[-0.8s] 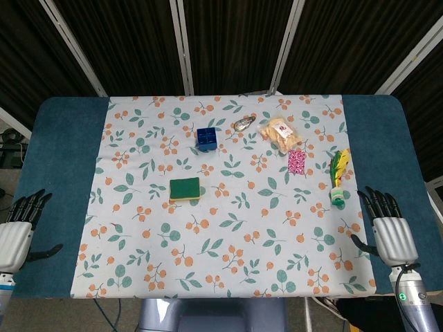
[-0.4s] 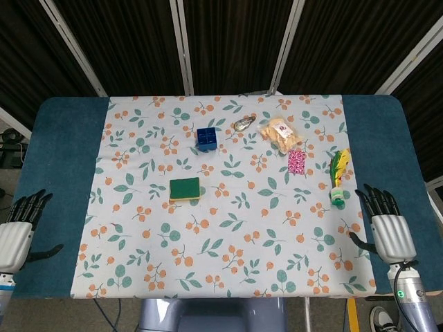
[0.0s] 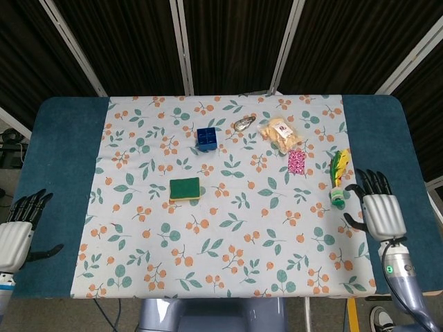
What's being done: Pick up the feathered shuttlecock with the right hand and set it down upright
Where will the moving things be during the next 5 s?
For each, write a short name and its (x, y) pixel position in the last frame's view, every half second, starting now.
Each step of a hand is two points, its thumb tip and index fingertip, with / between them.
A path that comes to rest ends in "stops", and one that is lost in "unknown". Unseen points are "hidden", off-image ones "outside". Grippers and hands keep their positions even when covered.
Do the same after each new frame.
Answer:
right robot hand: (345, 214)/(345, 189) (340, 181)/(344, 158) (345, 167)/(354, 144) (349, 169)/(356, 149) (340, 170)/(345, 152) (343, 171)/(348, 153) (344, 171)/(350, 153) (339, 171)/(345, 153) (334, 170)/(340, 153) (332, 165)/(338, 150) (330, 167)/(338, 148)

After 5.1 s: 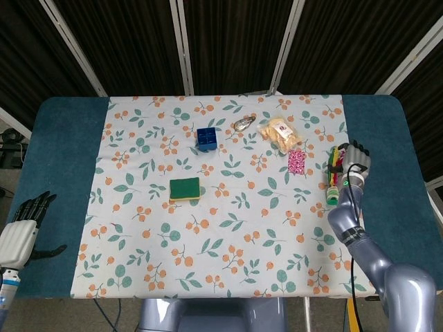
feathered shuttlecock: (334, 175) (334, 175) (334, 175) (333, 174) (328, 170) (322, 163) (322, 163) (318, 176) (316, 194) (318, 194) (325, 192)
right robot hand: (330, 167)/(338, 148) (330, 170)/(339, 153) (331, 171)/(339, 156) (330, 170)/(337, 157) (324, 164)/(331, 154) (322, 161)/(330, 149) (326, 165)/(336, 151) (322, 180)/(331, 169) (319, 193)/(327, 179) (322, 194)/(330, 181) (326, 196)/(335, 180)

